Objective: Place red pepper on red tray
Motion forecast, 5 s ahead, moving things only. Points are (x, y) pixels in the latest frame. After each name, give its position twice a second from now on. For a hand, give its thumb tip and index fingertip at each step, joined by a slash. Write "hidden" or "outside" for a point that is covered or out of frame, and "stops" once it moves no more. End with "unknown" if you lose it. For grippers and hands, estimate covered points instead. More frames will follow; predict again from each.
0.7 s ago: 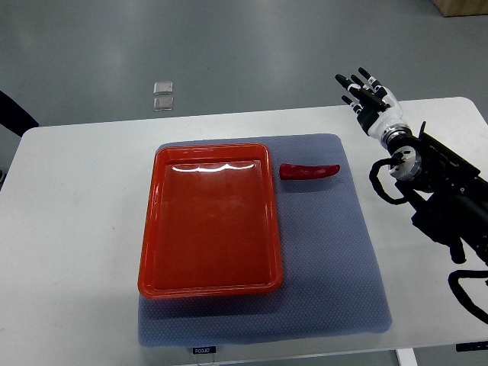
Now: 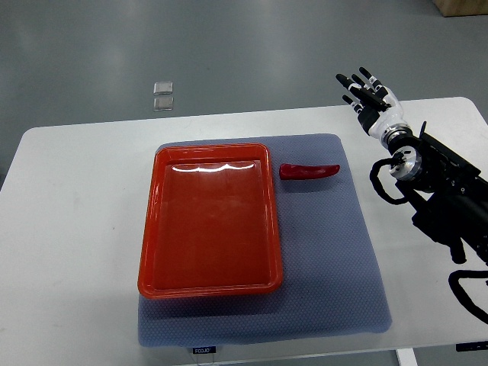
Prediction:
red pepper: (309, 172) (309, 172) (309, 172) (309, 172) (309, 172) (309, 172) (309, 172) (309, 172) (308, 171) (308, 160) (308, 143)
right robot hand: (338, 77)/(361, 69) (339, 76)/(362, 68) (339, 72)/(363, 62) (323, 85)/(337, 57) (303, 136)/(293, 90) (313, 176)/(289, 136) (316, 183)/(292, 144) (314, 182)/(290, 150) (312, 180)/(293, 158) (311, 169)/(296, 151) (310, 153)/(297, 135)

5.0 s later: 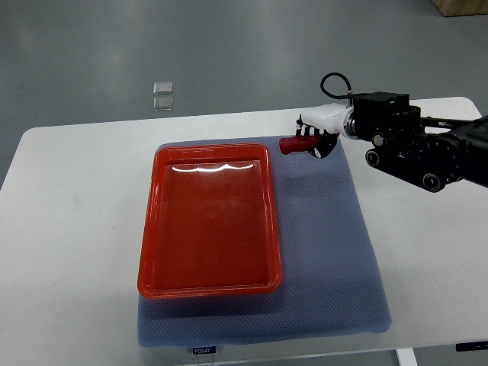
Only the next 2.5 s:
red pepper: (308, 143) (259, 168) (210, 193) (211, 200) (213, 206) (213, 206)
right robot hand: (310, 153)/(297, 135) (265, 177)/(249, 160) (219, 201)/(201, 185) (215, 191)/(193, 165) (207, 171)/(177, 126) (213, 135)/(212, 86)

